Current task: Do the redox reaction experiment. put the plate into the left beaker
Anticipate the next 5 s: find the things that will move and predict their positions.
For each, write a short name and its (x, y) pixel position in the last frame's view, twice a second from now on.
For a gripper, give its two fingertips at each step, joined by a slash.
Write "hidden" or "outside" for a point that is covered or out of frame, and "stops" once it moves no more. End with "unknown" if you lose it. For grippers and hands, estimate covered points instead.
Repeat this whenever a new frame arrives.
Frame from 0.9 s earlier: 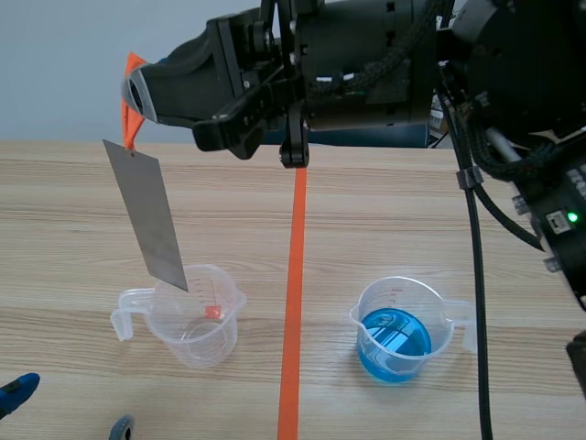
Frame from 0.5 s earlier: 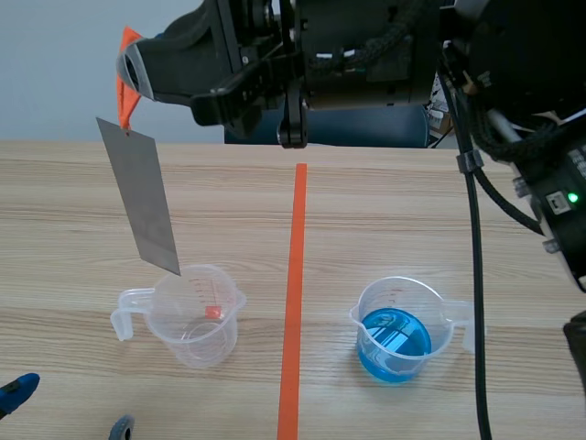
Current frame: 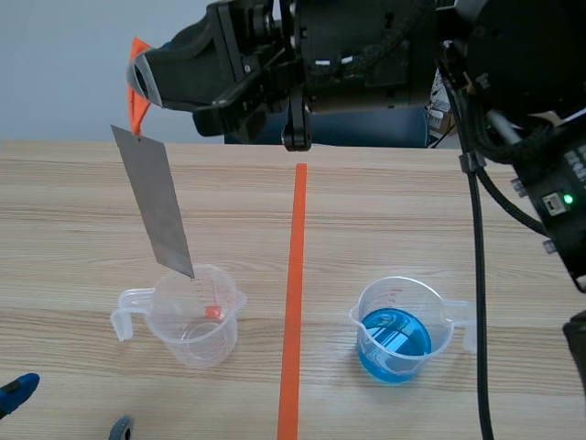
metal plate with orange tag: (152, 190) (176, 191) (174, 212) (172, 234) (182, 252) (197, 261) (200, 262) (188, 270) (189, 275) (203, 273) (204, 273)
robot's right gripper: (146, 78)/(148, 78) (166, 90)/(168, 89) (172, 104)/(174, 104) (156, 135)/(158, 134) (171, 163)/(173, 162) (194, 185)/(195, 184) (186, 198)/(187, 197) (179, 205)/(180, 203) (172, 225)/(173, 224) (137, 229)/(211, 176) (139, 231)/(212, 176)

